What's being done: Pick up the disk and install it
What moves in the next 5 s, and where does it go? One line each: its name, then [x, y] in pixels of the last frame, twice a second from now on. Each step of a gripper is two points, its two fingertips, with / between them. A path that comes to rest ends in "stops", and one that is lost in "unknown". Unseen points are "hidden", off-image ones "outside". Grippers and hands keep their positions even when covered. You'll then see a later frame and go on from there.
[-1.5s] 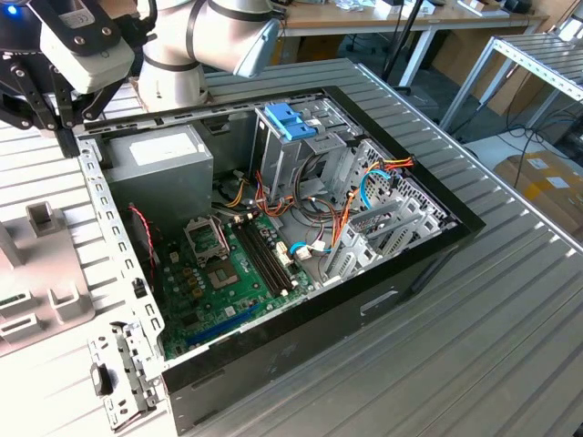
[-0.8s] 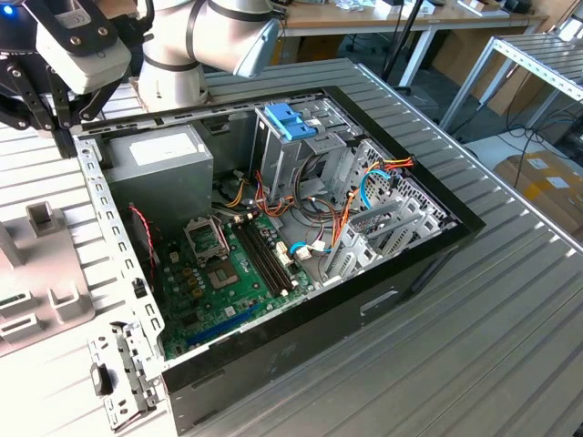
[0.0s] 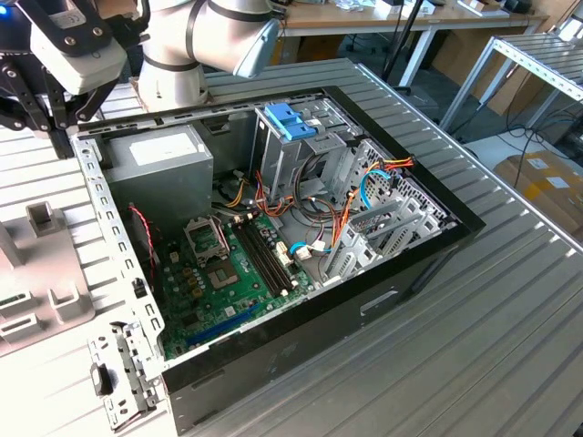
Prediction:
gripper: [74, 162]/[73, 162] [72, 162]/[71, 162] [69, 163]/[69, 163] [60, 165]/[59, 165] [57, 166]/[57, 166] [54, 166]/[53, 167] [51, 167]/[50, 167] [48, 168]/[47, 168] [46, 168]/[45, 168] [44, 169]/[43, 169] [41, 170]/[40, 170]

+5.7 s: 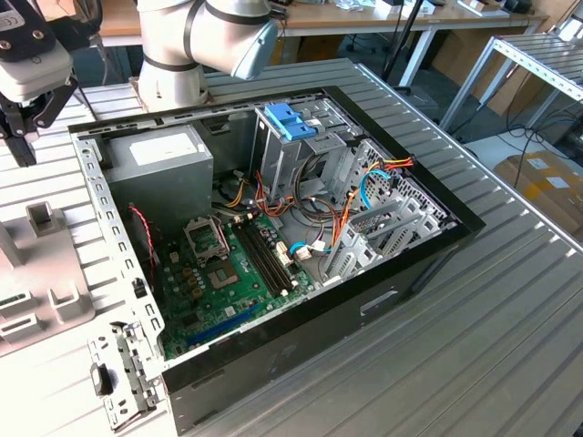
gripper: [38, 170]/[37, 171] [33, 172]/[32, 172] [30, 172]/[30, 172] [28, 173]/[27, 173] [26, 173]/[25, 173] [25, 174]/[24, 174] [23, 174]/[23, 174] stops

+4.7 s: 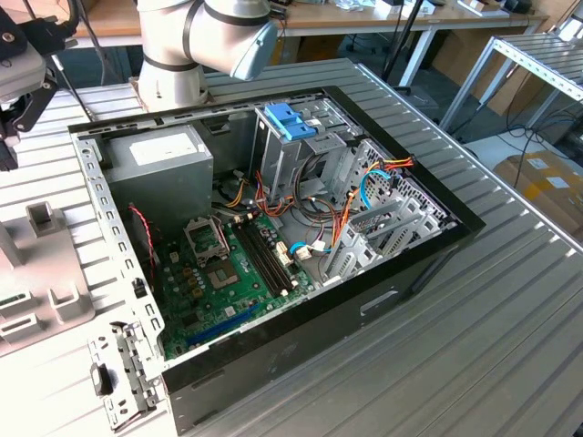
gripper: [20, 175]/[19, 175] [18, 176]/[17, 176] [17, 176]/[16, 176] [16, 176]/[15, 177] [14, 177]/[13, 177] [13, 177]/[12, 177] [12, 178]/[11, 178] [10, 178]/[9, 178] [7, 179]/[7, 179] [4, 180]/[4, 180] [2, 180]/[1, 180]

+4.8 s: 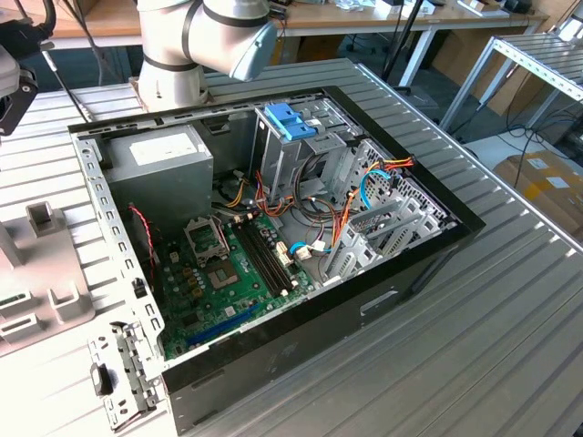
gripper: [3, 180]/[2, 180] [0, 181]/outside outside outside outside outside outside outside outside outside outside

